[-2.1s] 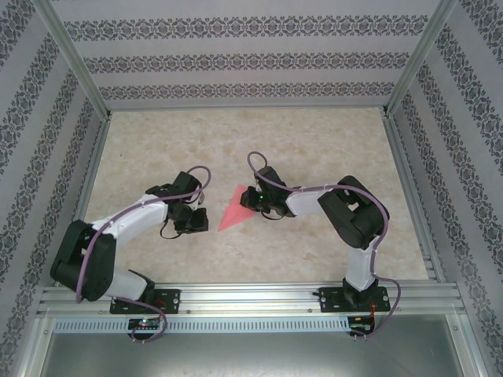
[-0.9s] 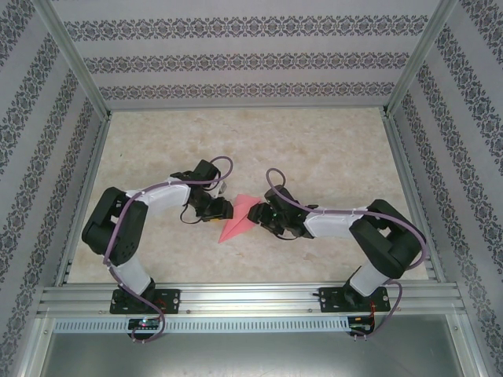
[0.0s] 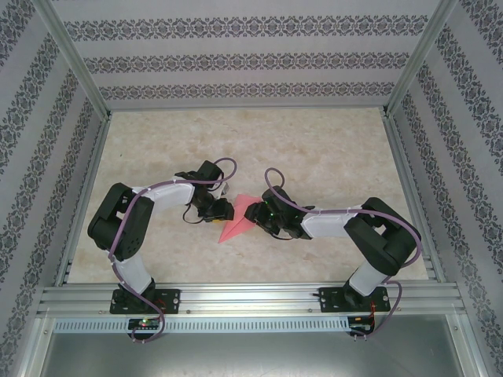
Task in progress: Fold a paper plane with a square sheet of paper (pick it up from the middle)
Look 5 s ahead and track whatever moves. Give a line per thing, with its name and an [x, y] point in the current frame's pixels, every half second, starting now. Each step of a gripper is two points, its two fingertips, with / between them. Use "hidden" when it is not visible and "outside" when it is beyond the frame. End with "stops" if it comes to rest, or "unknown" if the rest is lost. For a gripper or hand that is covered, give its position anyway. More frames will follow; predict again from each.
pink folded paper: [242, 214] [242, 214] [242, 214] [243, 215] [243, 216] [243, 215] [243, 214] [247, 202] [276, 205] [263, 213] [248, 216]
robot's left gripper: [223, 221]/[231, 220] [223, 221]/[231, 220] [223, 222]/[231, 221] [226, 224]/[234, 223] [228, 226]/[235, 225] [229, 227]/[236, 226] [229, 227]/[235, 226] [221, 220]/[229, 218] [184, 207]/[197, 204] [162, 207]/[176, 201] [160, 208]/[175, 201]
robot's right gripper: [247, 216]/[256, 222] [246, 215]/[255, 222] [248, 216]/[258, 223] [248, 217]/[257, 223] [247, 215]/[256, 222] [240, 209]/[249, 216] [239, 210]/[245, 214] [242, 207]/[242, 207] [277, 189]/[278, 188] [259, 206]/[261, 205] [227, 217]/[244, 213]

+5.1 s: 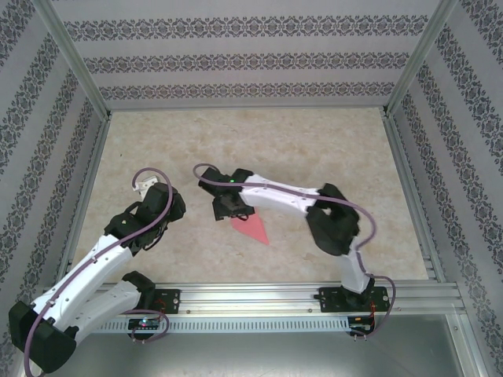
robot's left gripper: [161, 208]/[176, 201] [192, 213]/[208, 208] [207, 219]/[222, 215] [210, 221]/[224, 216] [214, 221]/[228, 217] [217, 222]/[231, 217] [220, 221]/[234, 216] [223, 223]/[236, 218] [228, 223]/[238, 218] [232, 221]/[241, 216] [236, 218]/[243, 215]
robot's right gripper: [224, 214]/[244, 211] [259, 207]/[269, 211] [251, 208]/[256, 211] [254, 214]/[258, 217] [254, 212]/[256, 213] [252, 221]/[253, 221] stops

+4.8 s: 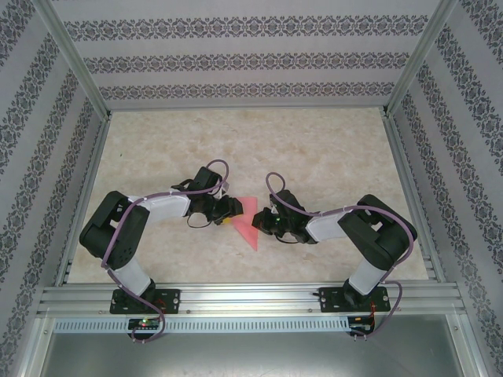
robot's left gripper: [234, 219]/[242, 214] [239, 215]/[243, 213] [240, 214]/[241, 213] [237, 213]/[237, 213] [236, 214]/[236, 214] [236, 212]/[237, 212] [233, 214]/[236, 213] [208, 205]/[225, 196] [205, 207]/[222, 198] [213, 209]/[228, 200] [221, 210]/[235, 201]
robot's right gripper: [252, 224]/[252, 225] [251, 224]/[252, 225] [252, 222]/[255, 223] [243, 226]/[254, 221] [234, 237]/[243, 230] [242, 235]/[247, 231] [244, 231]/[244, 231] [243, 232]/[243, 232] [242, 230]/[242, 230] stops

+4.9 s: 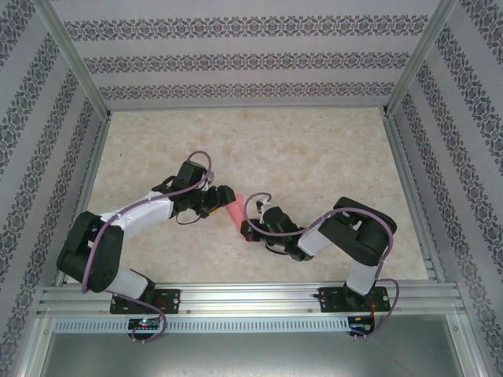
robot's left gripper: [220, 209]/[234, 200] [227, 210]/[239, 202] [233, 210]/[245, 202] [235, 210]/[247, 202] [235, 205]/[248, 197] [240, 211]/[252, 203] stops
robot's right gripper: [240, 227]/[240, 227] [239, 227]/[239, 227] [239, 227]/[240, 227] [240, 227]/[240, 227] [241, 226]/[241, 226] [241, 226]/[241, 226] [239, 224]/[242, 226] [246, 228]/[249, 230] [246, 231]/[249, 233] [242, 227]/[244, 228] [239, 231]/[241, 231]

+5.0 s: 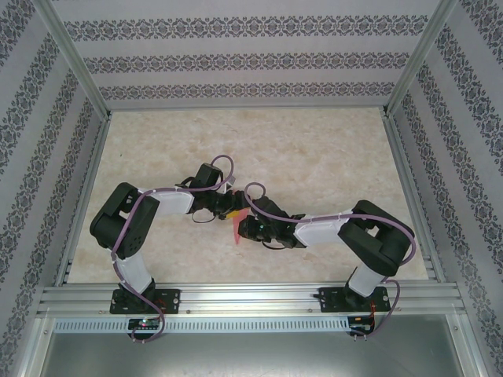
robot's left gripper: [239, 213]/[251, 207] [239, 213]/[251, 206] [238, 213]/[251, 204] [236, 215]/[250, 203] [235, 213]/[248, 200] [236, 210]/[246, 200] [236, 208]/[245, 200] [236, 209]/[245, 200] [236, 209]/[245, 200] [236, 207]/[246, 198] [239, 205]/[250, 194]

